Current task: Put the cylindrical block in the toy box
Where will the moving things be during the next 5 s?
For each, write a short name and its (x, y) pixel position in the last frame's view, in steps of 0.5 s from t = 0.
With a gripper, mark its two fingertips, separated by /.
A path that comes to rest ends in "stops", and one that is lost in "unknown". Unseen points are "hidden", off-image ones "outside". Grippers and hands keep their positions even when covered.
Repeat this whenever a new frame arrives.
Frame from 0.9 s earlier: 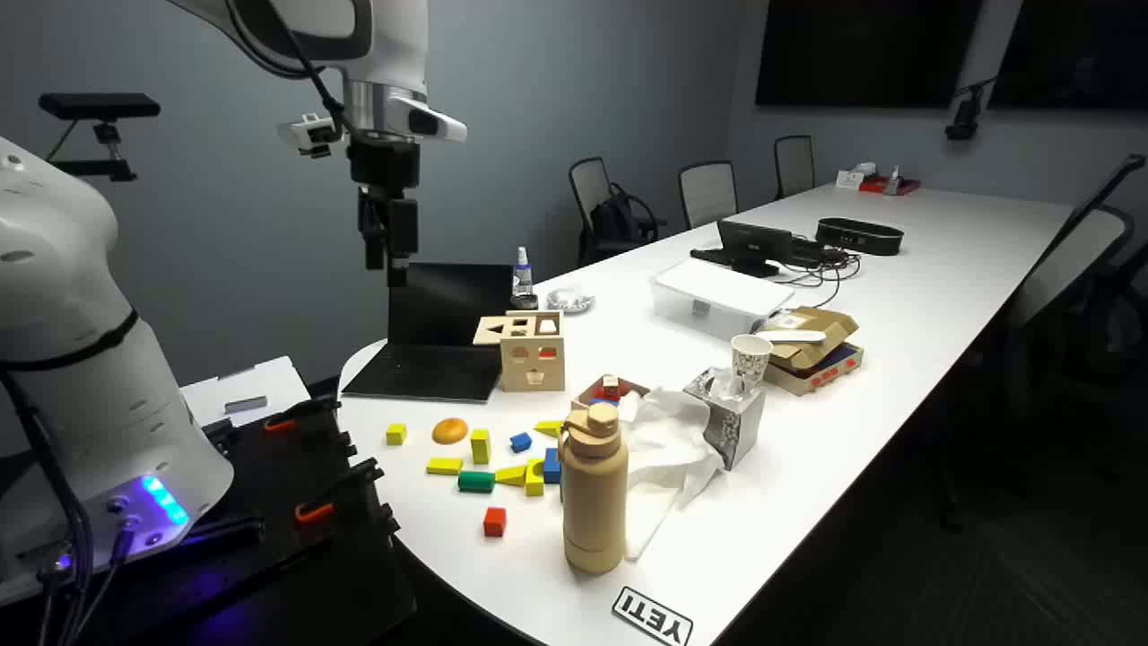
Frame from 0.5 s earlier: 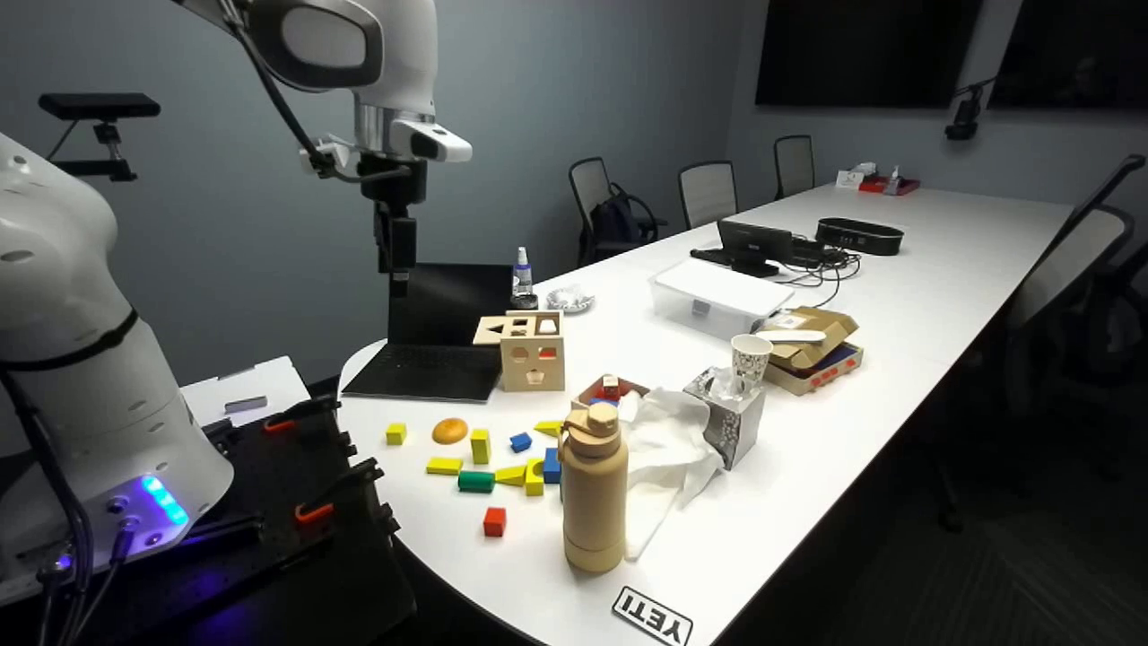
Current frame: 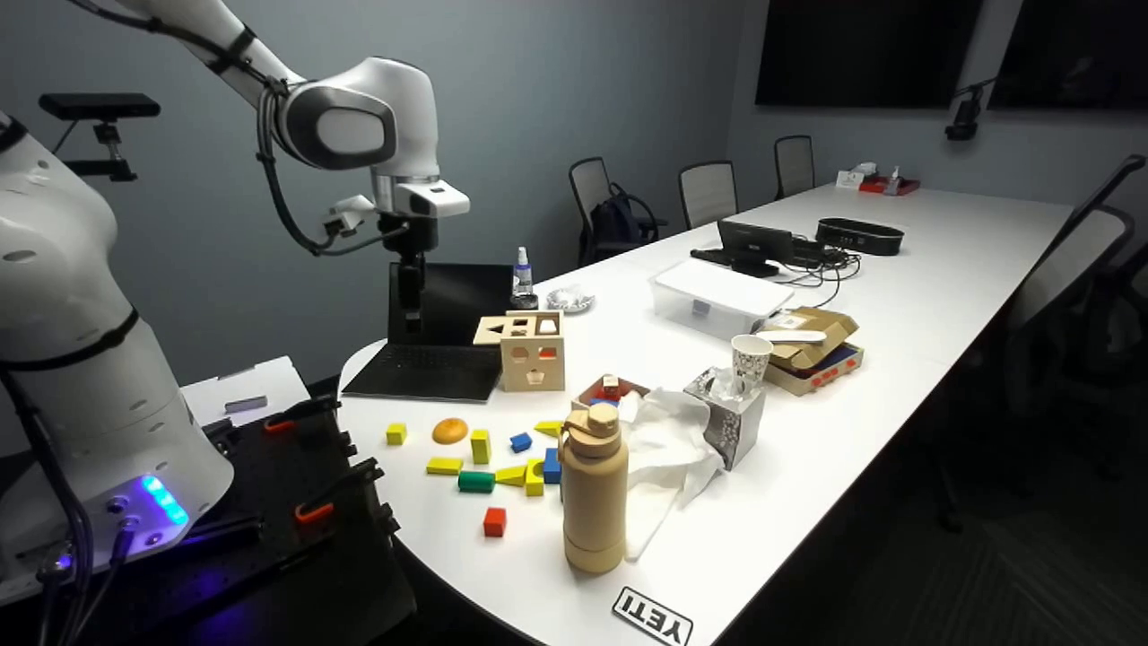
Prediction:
yellow block: (481, 447) (481, 447) (481, 447) (481, 447) (481, 447) (481, 447) (481, 447) (482, 443) (499, 390) (512, 337) (515, 316)
gripper: (417, 331)/(420, 309) (428, 386)/(438, 362) (448, 420)/(459, 393) (457, 431)/(472, 404) (459, 447)/(475, 419) (474, 449)/(487, 421) (486, 446)/(493, 430) (488, 443)/(492, 433) (506, 389)/(508, 380) (520, 328)/(517, 321) (524, 313)/(520, 308)

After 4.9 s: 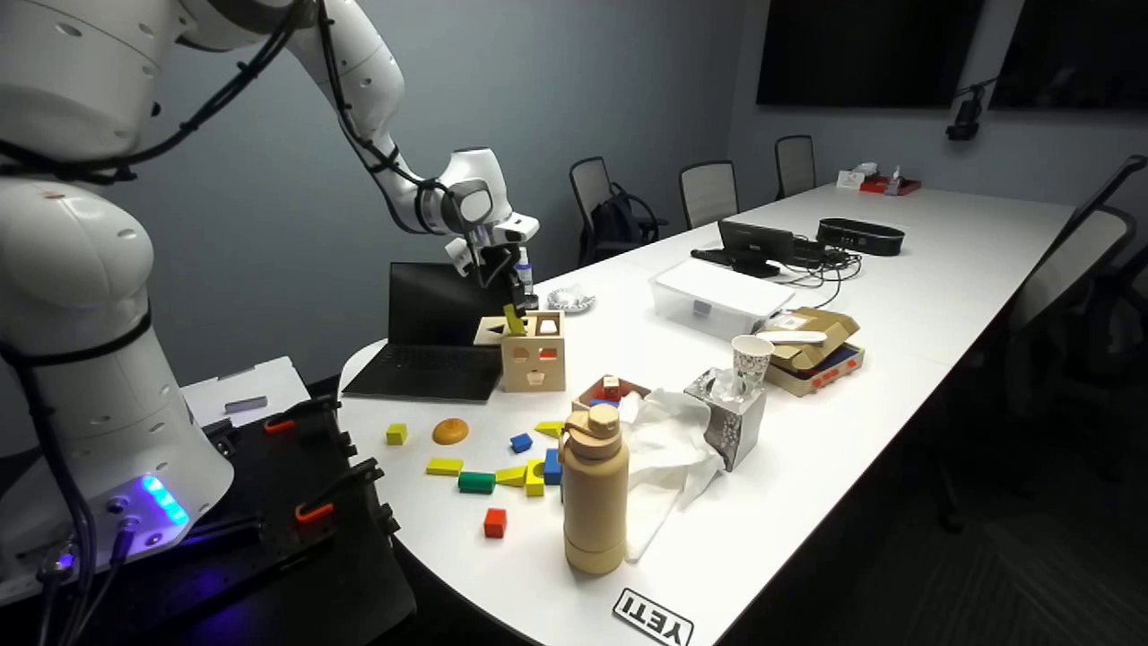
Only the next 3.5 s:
yellow block: (513, 318) (520, 312) (519, 311) (518, 310) (517, 310) (513, 314) (515, 337) (520, 357)

